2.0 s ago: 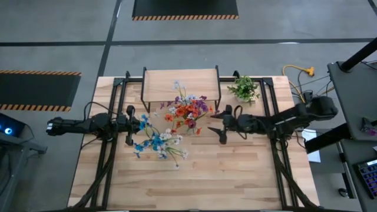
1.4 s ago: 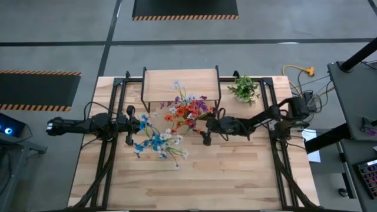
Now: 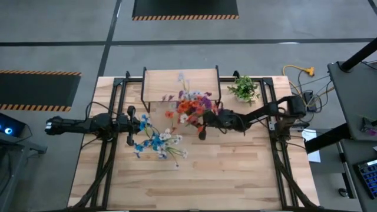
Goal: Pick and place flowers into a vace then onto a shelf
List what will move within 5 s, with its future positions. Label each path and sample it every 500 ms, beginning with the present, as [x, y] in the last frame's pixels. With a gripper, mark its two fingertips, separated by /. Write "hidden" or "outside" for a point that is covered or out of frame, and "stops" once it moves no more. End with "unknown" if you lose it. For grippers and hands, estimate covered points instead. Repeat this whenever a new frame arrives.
glass vase with orange and purple flowers: [191, 108] [203, 88] [199, 63] [200, 59] stops
robot's right gripper: [187, 121]/[189, 115] [196, 103]/[198, 96] [196, 84]/[200, 78] [198, 79]/[202, 74] [198, 79]/[202, 73] [202, 80]/[207, 71] [217, 104]/[220, 95] [229, 119]/[229, 111] [234, 122]/[234, 114] stops

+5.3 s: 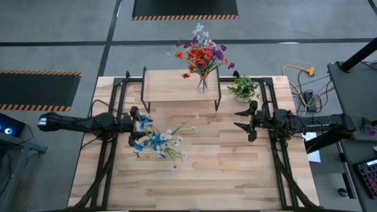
blue vase with blue and white flowers: [160, 141] [160, 141] [160, 141] [160, 141] [161, 140] [163, 141] [164, 139] [165, 138] [171, 137] [169, 131] [166, 118]
robot's left gripper: [152, 121]/[152, 131] [154, 130]/[153, 140] [155, 133]/[152, 143] [159, 134]/[157, 145] [161, 134]/[158, 145] [163, 134]/[161, 146] [167, 135]/[164, 146] [167, 136]/[165, 145] [167, 137]/[166, 143] [168, 132]/[167, 139] [170, 118]/[171, 125]

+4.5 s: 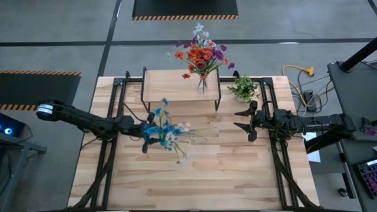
blue vase with blue and white flowers: [169, 131] [166, 118] [162, 105] [155, 82] [150, 69] [151, 65] [153, 63] [154, 63] [152, 61] [152, 60] [157, 62]
robot's left gripper: [168, 132]/[167, 139] [170, 118]/[171, 125] [164, 107]/[165, 114] [153, 88]/[156, 93] [148, 79]/[153, 82] [150, 77]/[155, 80] [150, 76]/[155, 79] [150, 77]/[155, 79] [148, 75]/[155, 79] [144, 74]/[151, 79] [149, 76]/[155, 80]

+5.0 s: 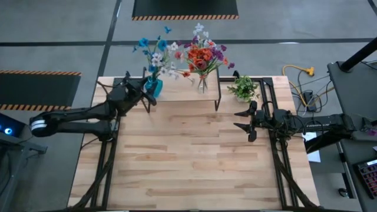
robot's left gripper: [149, 76]/[155, 80] [148, 77]/[155, 82] [147, 76]/[156, 83] [142, 72]/[153, 81] [147, 93]/[151, 107] [154, 114]/[155, 127] [152, 123]/[152, 123] [148, 124]/[148, 124] stops
robot's right gripper: [233, 123]/[234, 115] [233, 123]/[234, 115] [233, 123]/[234, 115] [233, 123]/[234, 115] [233, 123]/[234, 115] [233, 123]/[234, 115] [233, 123]/[234, 115] [233, 123]/[234, 114] [236, 123]/[236, 119] [237, 129]/[237, 129] [238, 132]/[238, 132]

